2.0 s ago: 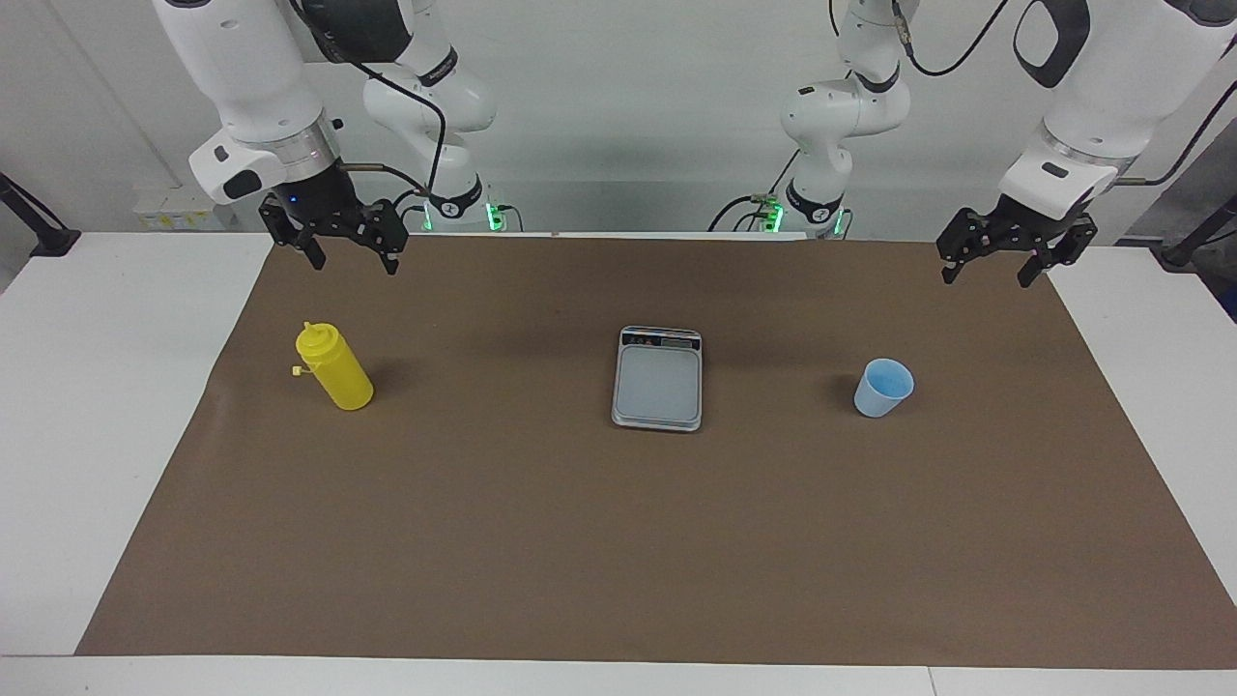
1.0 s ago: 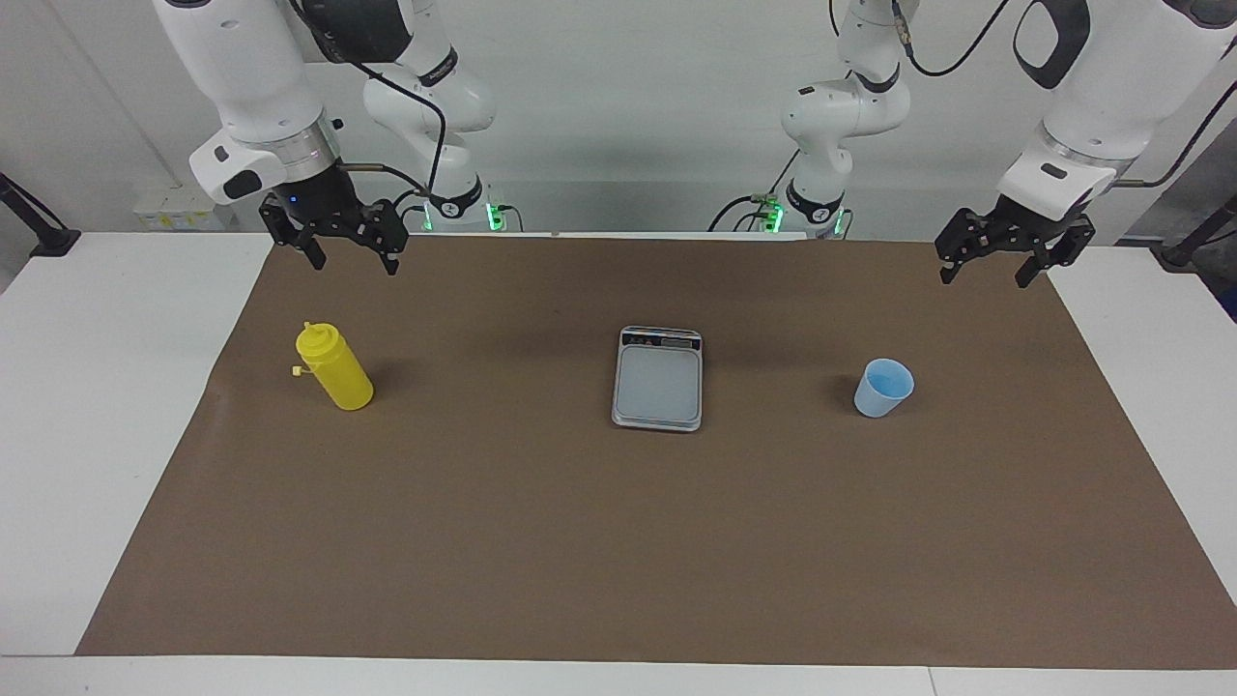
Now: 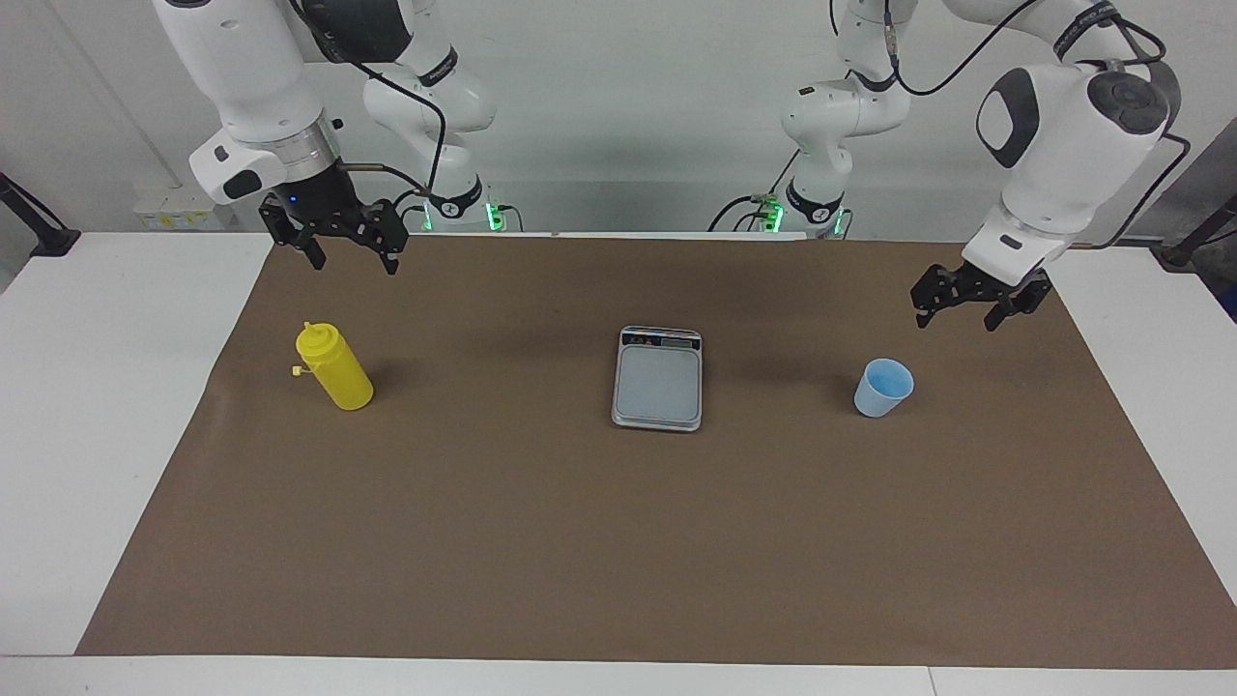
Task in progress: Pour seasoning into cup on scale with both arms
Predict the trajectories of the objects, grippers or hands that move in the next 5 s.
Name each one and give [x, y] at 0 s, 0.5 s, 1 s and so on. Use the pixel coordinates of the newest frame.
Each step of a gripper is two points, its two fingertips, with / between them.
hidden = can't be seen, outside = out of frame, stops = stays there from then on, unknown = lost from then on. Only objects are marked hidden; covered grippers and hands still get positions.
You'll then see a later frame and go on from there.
light blue cup: [883, 387] [883, 387] [883, 387] [883, 387] [888, 383] [874, 364] [800, 342] [692, 337] [663, 351] [661, 362] [664, 365]
robot's left gripper: [926, 324]/[989, 326] [902, 360]/[956, 358] [889, 374]/[937, 368] [887, 388]/[923, 383] [902, 389]/[904, 389] [912, 369]/[913, 369] [801, 334]/[803, 333] [701, 337]/[703, 337] [682, 354]/[683, 353] [677, 364]/[679, 364] [681, 367]/[682, 367]

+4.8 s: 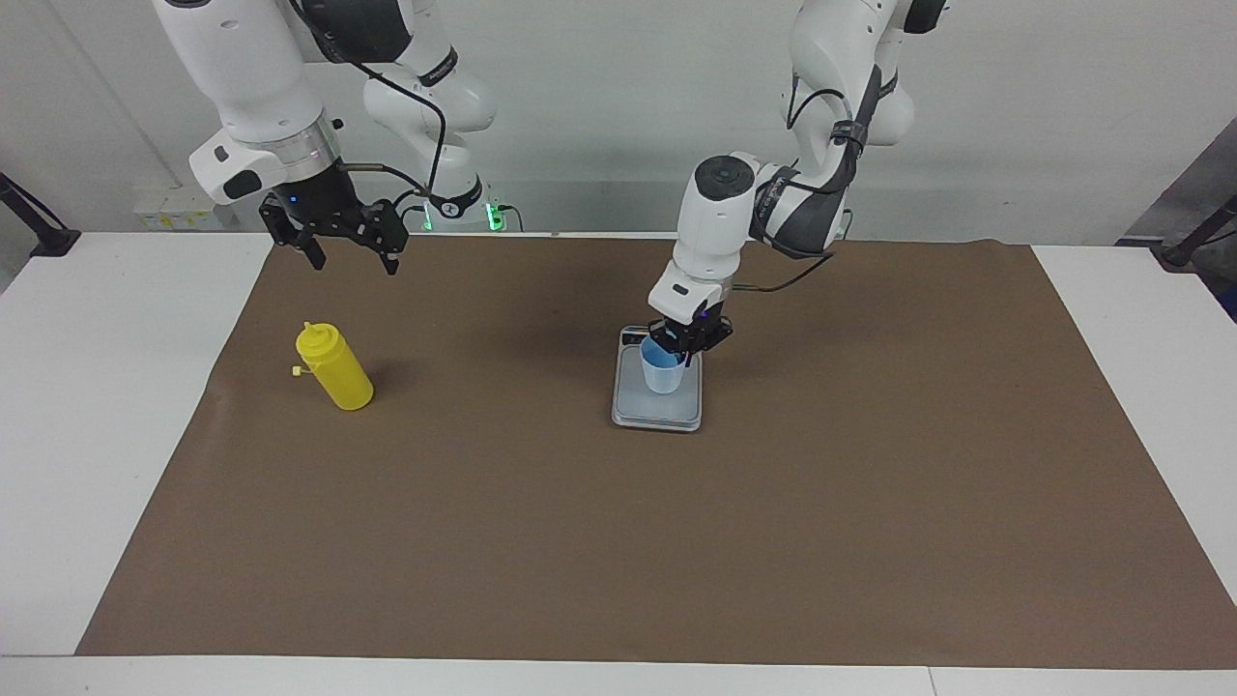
yellow squeeze bottle: [336, 365] [336, 365] [336, 365] [336, 365] [336, 365] [336, 365] [336, 365] [336, 365] [336, 365] [344, 358] [363, 356]
robot's left gripper: [681, 366]/[683, 366] [671, 368]/[691, 366] [703, 354]/[759, 349] [837, 334]/[900, 333] [921, 324]/[987, 327] [950, 269]/[1022, 273] stops
robot's right gripper: [323, 264]/[391, 268] [323, 264]/[391, 268] [323, 264]/[391, 268] [323, 264]/[391, 268] [309, 263]/[376, 269] [265, 264]/[318, 284] [217, 325]/[243, 357] [257, 363]/[272, 399] [321, 363]/[329, 402] [350, 345]/[354, 375] [369, 346]/[369, 377]

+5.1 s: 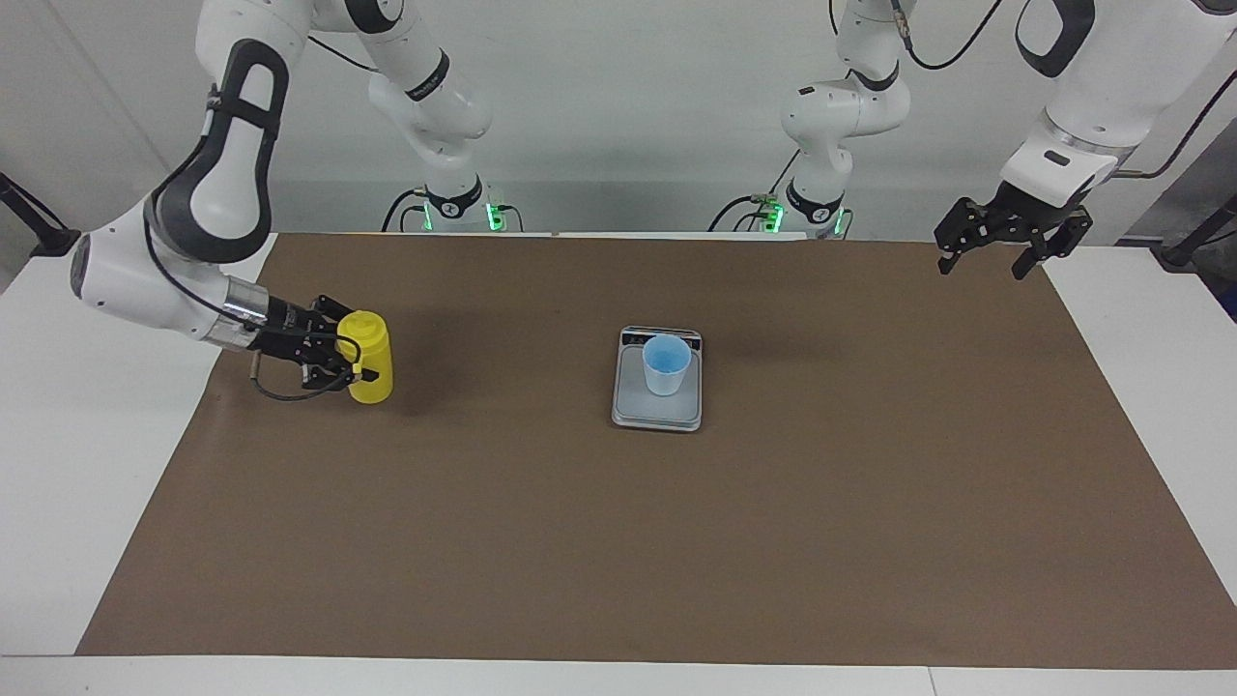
yellow squeeze bottle: [365, 356] [454, 358] [530, 363] [586, 373] [588, 375] [585, 371] [584, 370] [576, 363] [524, 344] [463, 330] [433, 323]
robot's right gripper: [378, 345]/[377, 376] [459, 351]/[454, 381] [529, 356]/[527, 384] [580, 364]/[587, 389] [580, 368]/[594, 392] [575, 364]/[593, 387] [572, 365]/[591, 389] [572, 358]/[590, 381] [524, 334]/[529, 361] [463, 321]/[462, 351] [427, 311]/[425, 341]

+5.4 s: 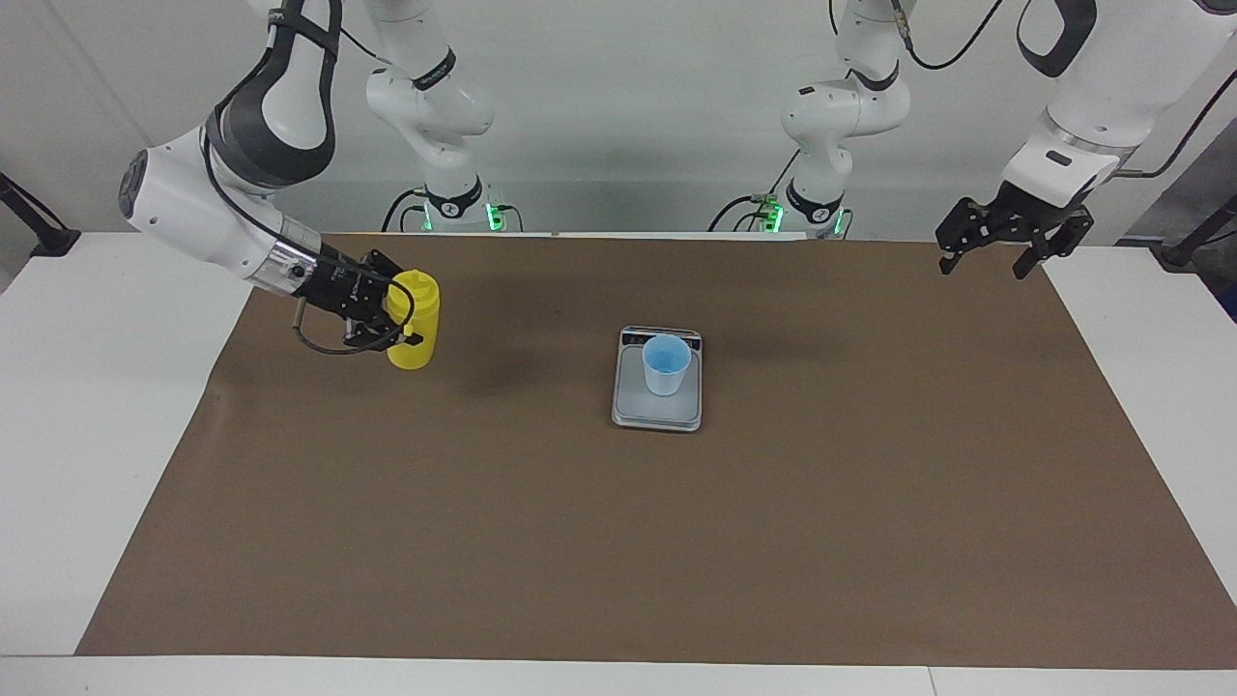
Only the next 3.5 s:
yellow squeeze bottle: [412, 319] [394, 337] [386, 358] stops
robot's right gripper: [424, 311]/[419, 340] [403, 329]/[402, 355] [397, 347]/[396, 376] [359, 328]/[359, 369] [316, 307]/[343, 339] [342, 293]/[399, 308] [327, 266]/[392, 277] [329, 262]/[396, 272]

